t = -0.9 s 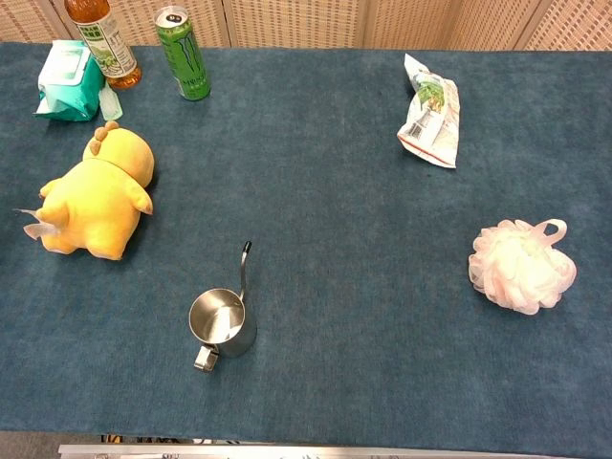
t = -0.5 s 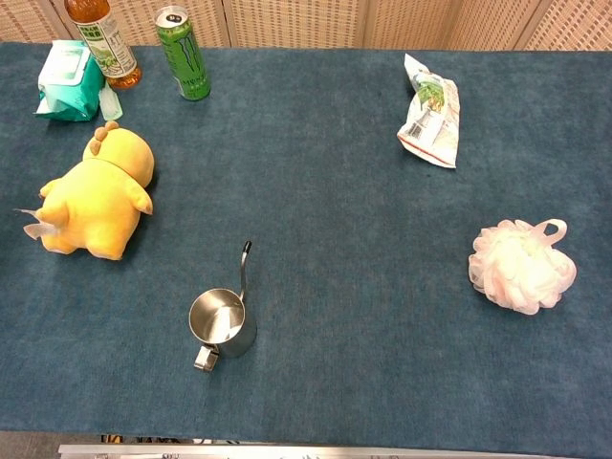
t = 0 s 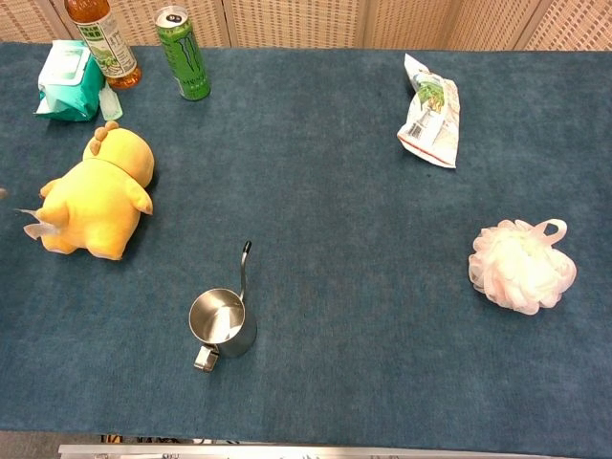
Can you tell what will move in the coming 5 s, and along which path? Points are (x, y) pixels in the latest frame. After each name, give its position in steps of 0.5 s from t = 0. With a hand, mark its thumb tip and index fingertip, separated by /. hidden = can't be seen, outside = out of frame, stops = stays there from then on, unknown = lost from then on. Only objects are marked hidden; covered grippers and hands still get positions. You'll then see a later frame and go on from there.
left robot hand: (5, 193)/(0, 129) (47, 164)/(76, 101) (75, 188)/(102, 128) (77, 204)/(103, 146) (59, 204)/(87, 143) (76, 209)/(104, 146) (93, 224)/(118, 159) (82, 225)/(106, 156) (94, 223)/(118, 153) (83, 241)/(106, 171) (54, 261)/(78, 188)

